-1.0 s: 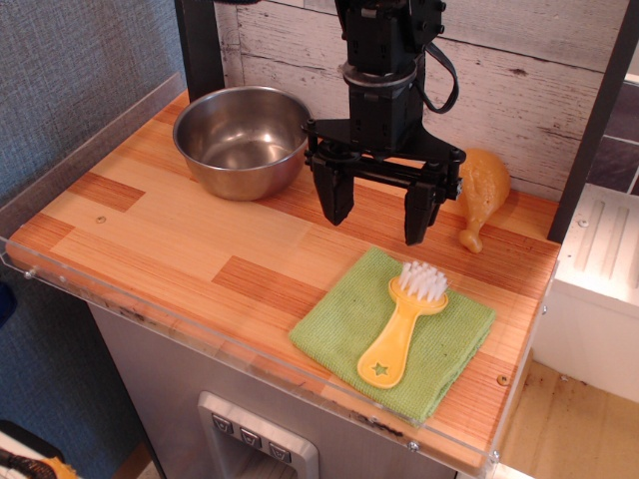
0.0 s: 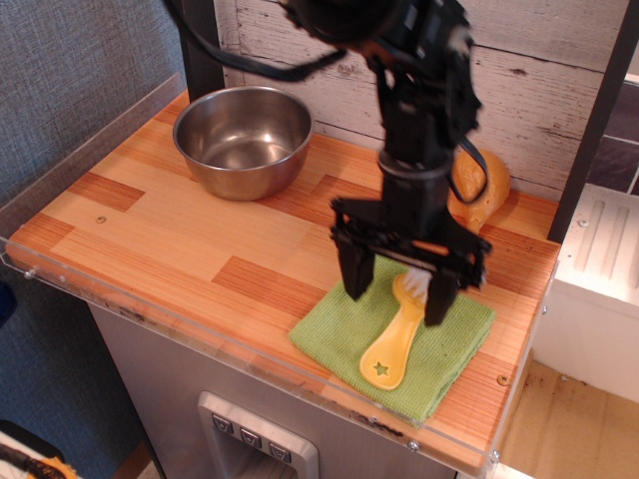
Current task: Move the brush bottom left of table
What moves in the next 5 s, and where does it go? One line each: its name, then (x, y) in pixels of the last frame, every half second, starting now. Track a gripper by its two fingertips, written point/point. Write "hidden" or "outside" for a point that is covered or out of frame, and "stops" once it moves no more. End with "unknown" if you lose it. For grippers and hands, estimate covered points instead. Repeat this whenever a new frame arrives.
yellow brush with white bristles: (402, 324) (402, 323) (400, 313) (405, 308) (406, 310) (406, 310) (407, 306) (407, 295) (361, 257) (247, 201) (113, 216)
black robot gripper: (355, 298)/(432, 324) (365, 318)/(439, 347) (375, 320)/(425, 344) (374, 321)/(429, 345) (369, 312)/(443, 343) (374, 295)/(451, 328) (379, 298)/(441, 325) (384, 302)/(418, 317) (338, 265)/(369, 276) (222, 205)/(252, 212) (87, 220)/(112, 228)

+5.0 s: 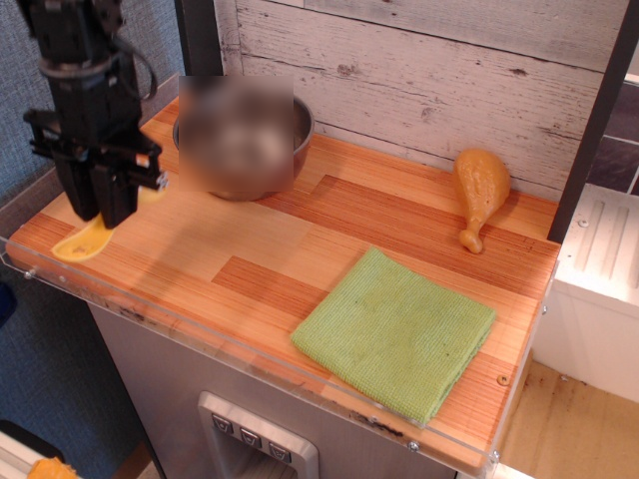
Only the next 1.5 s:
black robot gripper: (87, 220)/(112, 228) (92, 209)/(117, 219) (91, 199)/(126, 219) (92, 175)/(149, 201)

